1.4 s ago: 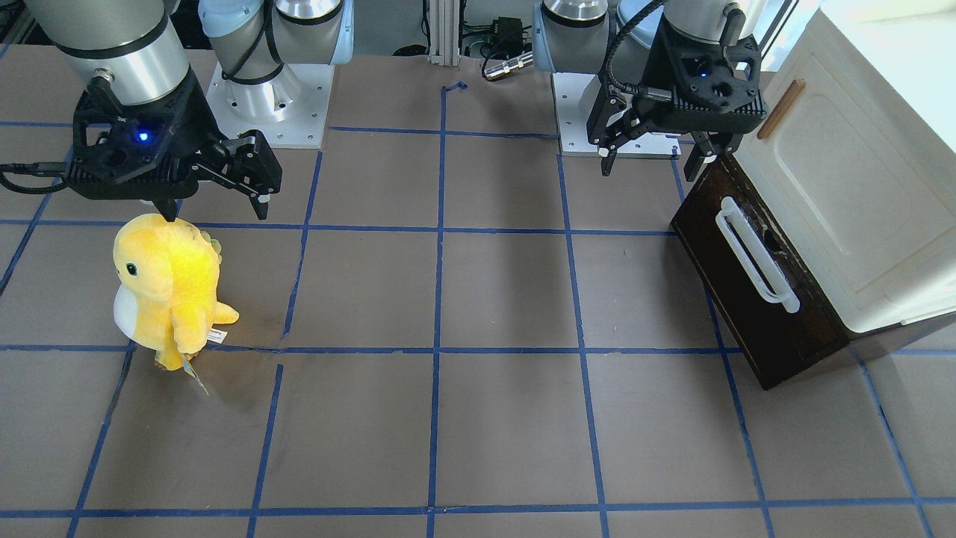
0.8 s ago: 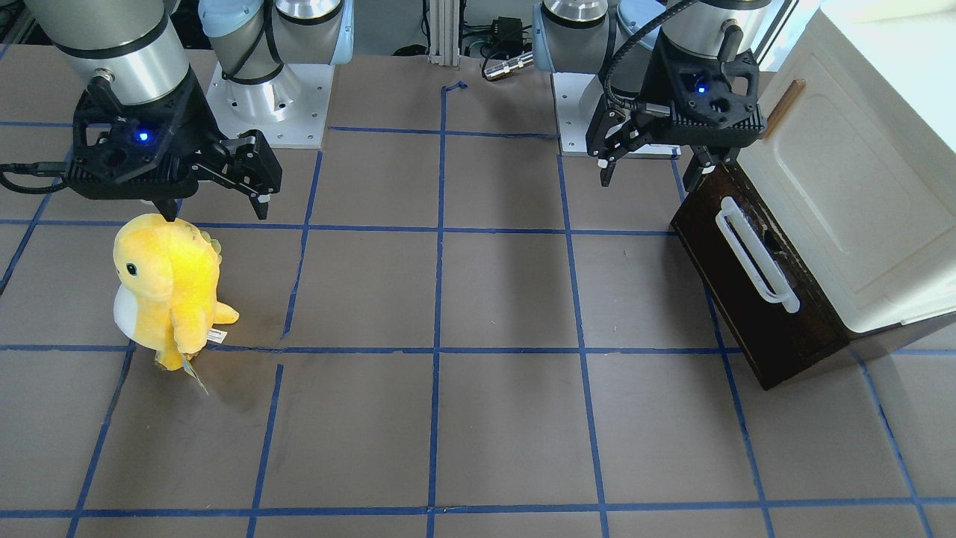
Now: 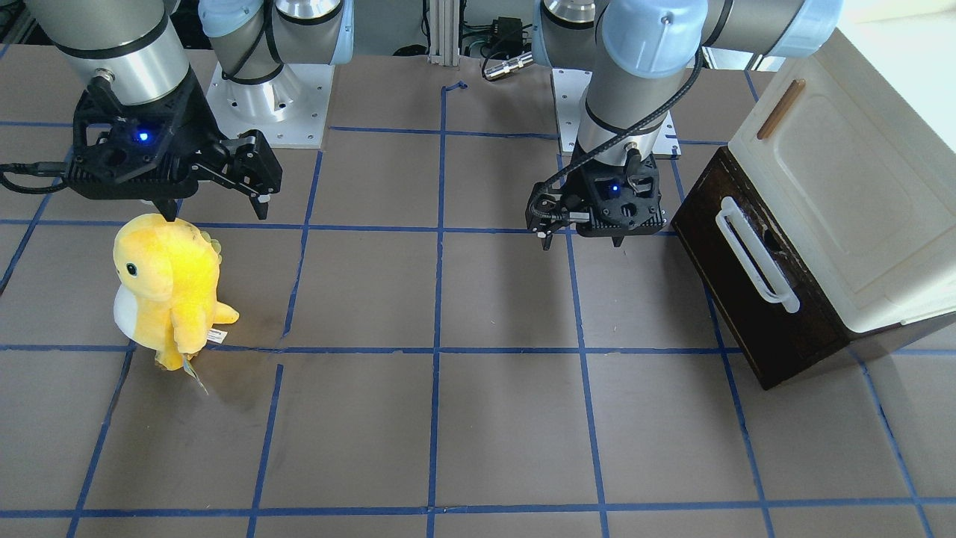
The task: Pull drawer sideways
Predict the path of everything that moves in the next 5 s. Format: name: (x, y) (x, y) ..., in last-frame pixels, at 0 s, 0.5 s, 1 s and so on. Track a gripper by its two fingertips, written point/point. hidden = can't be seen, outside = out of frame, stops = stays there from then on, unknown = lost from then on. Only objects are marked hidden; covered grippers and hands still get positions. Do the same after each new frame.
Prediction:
robot's left gripper: (612, 241)/(547, 245) (627, 236)/(571, 252) (675, 221)/(622, 240) (718, 218)/(666, 238) (744, 226)/(693, 247) (754, 233)/(706, 253) (757, 237)/(713, 255) (759, 240)/(717, 257) (761, 242)/(723, 257) (759, 244)/(729, 256) (756, 246)/(732, 255)

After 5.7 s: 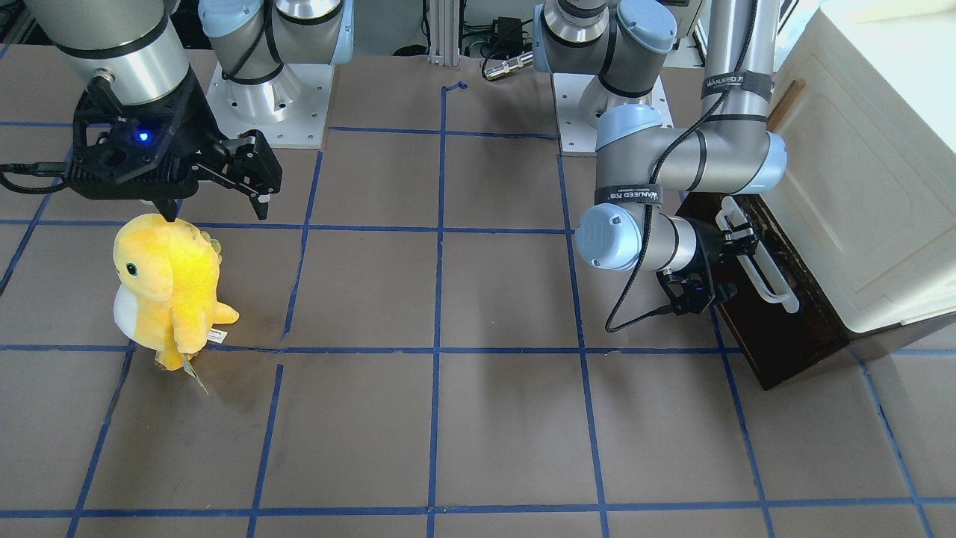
dark brown drawer with white handle: (793, 257) (793, 257) (789, 258) (785, 259) (779, 261) (768, 263) (757, 266) (748, 268) (744, 269) stops
robot's left gripper: (750, 248)/(738, 253) (750, 248)/(738, 253) (748, 248)/(736, 252) (746, 249)/(733, 253) (734, 257)/(722, 261) (714, 261)/(702, 264) (703, 261)/(690, 264) (702, 262)/(690, 266) (694, 265)/(682, 268) (693, 265)/(681, 268) (699, 263)/(670, 270)

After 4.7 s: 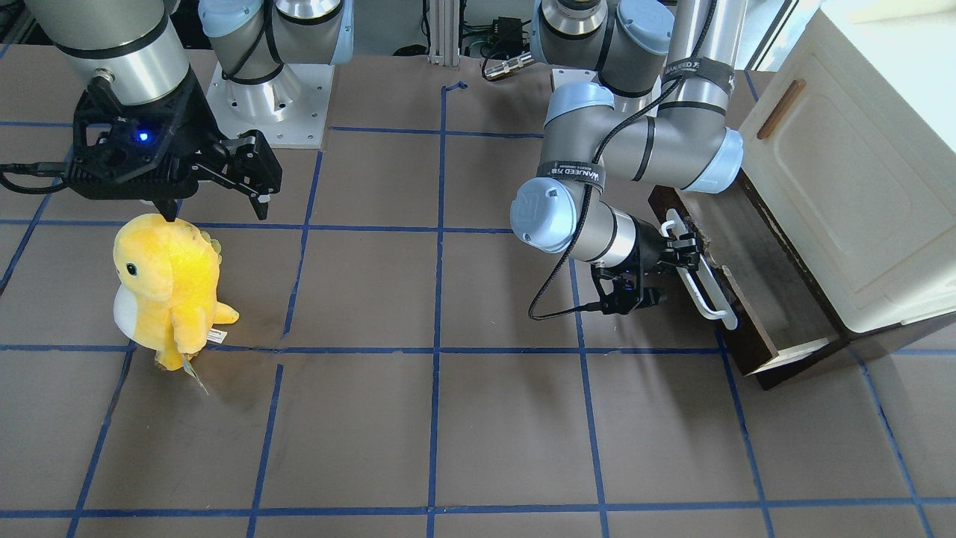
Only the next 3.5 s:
robot's left gripper: (694, 264)/(679, 268) (696, 264)/(662, 272) (638, 263)/(601, 268) (608, 222)/(565, 222) (640, 179)/(593, 179) (673, 179)/(624, 181) (705, 175)/(636, 179) (720, 181)/(643, 180)

